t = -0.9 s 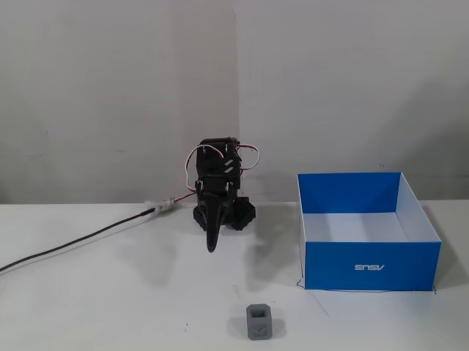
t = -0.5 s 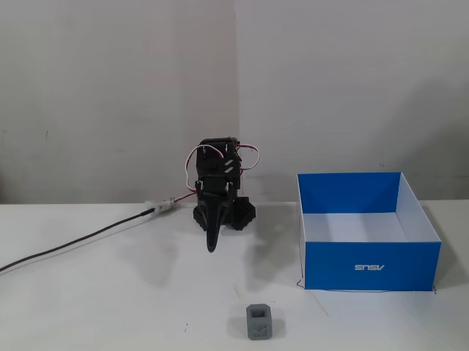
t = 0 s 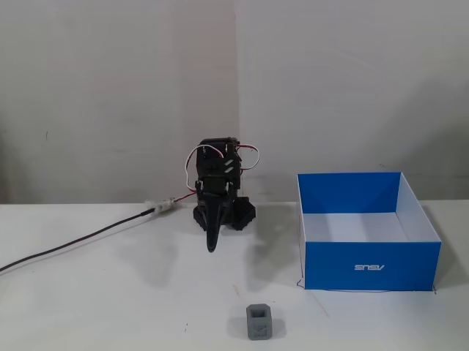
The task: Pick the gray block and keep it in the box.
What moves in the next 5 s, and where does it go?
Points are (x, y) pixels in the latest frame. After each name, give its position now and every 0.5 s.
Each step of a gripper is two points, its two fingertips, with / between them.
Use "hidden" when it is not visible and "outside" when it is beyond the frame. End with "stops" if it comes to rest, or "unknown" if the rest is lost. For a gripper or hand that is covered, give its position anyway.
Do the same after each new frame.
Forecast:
gray block: (259, 322) (259, 322) (259, 322) (259, 322) (260, 319) (271, 280) (295, 189) hidden hidden hidden hidden
gripper: (212, 251)/(212, 251) (224, 237)/(224, 237) (239, 244)/(239, 242) (257, 292)/(268, 309) (251, 319)/(256, 335) (243, 308)/(246, 320) (281, 205)/(288, 202) (326, 192)/(338, 185) (338, 209)/(351, 204) (232, 161)/(232, 161) (202, 209)/(202, 209)

